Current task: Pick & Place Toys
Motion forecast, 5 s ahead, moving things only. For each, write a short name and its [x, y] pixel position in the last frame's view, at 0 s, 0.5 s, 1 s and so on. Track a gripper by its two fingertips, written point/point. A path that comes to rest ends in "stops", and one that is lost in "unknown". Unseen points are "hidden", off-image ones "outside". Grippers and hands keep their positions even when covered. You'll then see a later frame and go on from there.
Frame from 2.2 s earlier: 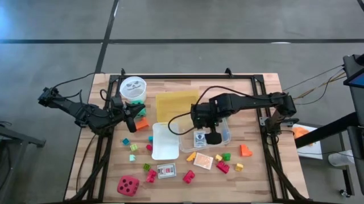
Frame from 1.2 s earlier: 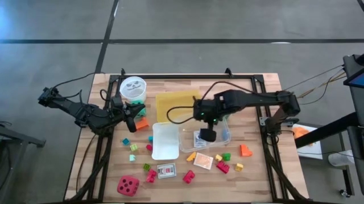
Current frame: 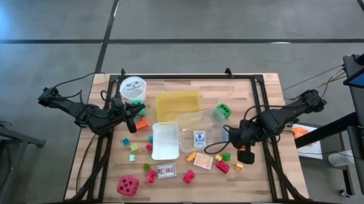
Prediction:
green toy block: [226, 157] [226, 157] [226, 157] [226, 157] [226, 157] hidden hidden hidden [226, 163] [216, 145] [196, 139]
robot's left gripper: [145, 105]/[145, 106] [145, 105]/[145, 106] [143, 102]/[147, 109] [142, 101]/[147, 108] [143, 101]/[147, 108] [143, 101]/[147, 108] [143, 101]/[147, 108] [143, 101]/[147, 108] [143, 101]/[147, 107] [153, 108]/[156, 116] [157, 132]/[153, 141]
robot's right gripper: [239, 156]/[241, 141] [241, 165]/[242, 149] [236, 161]/[239, 146] [231, 167]/[234, 153] [226, 164]/[230, 150] [225, 165]/[228, 151] [226, 162]/[227, 154] [225, 164]/[226, 157] [226, 167]/[227, 160] [213, 148]/[216, 142] [190, 148]/[193, 140]

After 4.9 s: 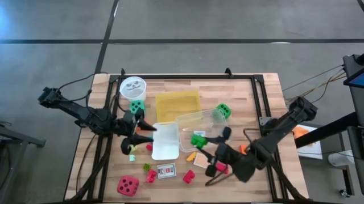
green toy block: [198, 141] [186, 131] [181, 130] [181, 134] [183, 138] [185, 140] [185, 139] [184, 138] [183, 138] stops
robot's left gripper: [157, 132]/[153, 141] [163, 129]/[160, 139] [177, 134]/[175, 144] [177, 136]/[175, 146] [177, 135]/[174, 146] [177, 133]/[173, 151] [179, 130]/[174, 149] [182, 128]/[177, 148] [182, 130]/[178, 150] [182, 132]/[179, 147] [181, 139]/[179, 147]
robot's right gripper: [195, 147]/[198, 139] [184, 135]/[187, 129] [179, 134]/[181, 128] [180, 139]/[182, 133] [182, 144]/[184, 137] [184, 145]/[185, 138] [184, 144]/[185, 137] [183, 144]/[185, 136] [183, 142]/[184, 135] [180, 144]/[181, 136] [180, 145]/[181, 137]

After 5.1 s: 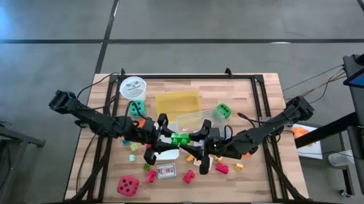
green toy block: [180, 139] [179, 141] [168, 132] [162, 117] [158, 97] hidden hidden hidden hidden hidden hidden
robot's left gripper: [181, 139]/[179, 147] [179, 140]/[177, 148] [169, 131]/[168, 138] [162, 115]/[164, 120] [156, 98]/[160, 100] [162, 100]/[166, 104] [164, 105]/[167, 109] [164, 106]/[167, 110] [163, 106]/[167, 110] [160, 109]/[164, 112] [161, 109]/[165, 112]
robot's right gripper: [180, 145]/[181, 137] [180, 149]/[182, 136] [183, 151]/[186, 140] [192, 156]/[196, 145] [200, 161]/[203, 149] stops

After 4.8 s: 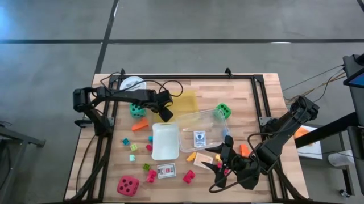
robot's left gripper: [162, 109]/[165, 112] [160, 109]/[164, 113] [160, 109]/[165, 114] [160, 108]/[165, 113] [151, 107]/[157, 113] [138, 112]/[143, 119] [130, 128]/[135, 135] [131, 136]/[136, 143] [132, 140]/[136, 147] [135, 143]/[138, 150] [134, 143]/[137, 151]

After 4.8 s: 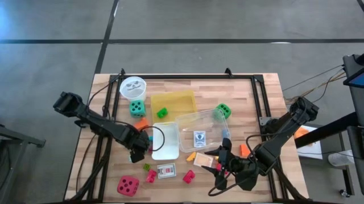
robot's left gripper: [135, 143]/[137, 151] [132, 143]/[135, 150] [134, 144]/[137, 151] [132, 145]/[135, 153] [132, 147]/[134, 151] [136, 148]/[138, 152] [149, 134]/[151, 138] [153, 106]/[156, 109] [153, 103]/[155, 106] [155, 104]/[157, 107] [158, 102]/[160, 106]

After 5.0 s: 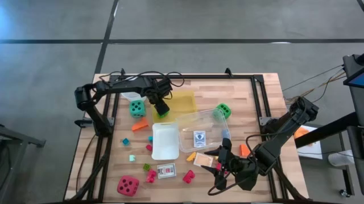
robot's left gripper: [158, 102]/[160, 106] [157, 104]/[159, 108] [158, 108]/[160, 111] [157, 107]/[160, 111] [156, 105]/[162, 113] [155, 104]/[162, 114] [155, 104]/[162, 114] [153, 103]/[160, 113] [135, 111]/[145, 119] [121, 132]/[131, 141] [120, 138]/[130, 146]

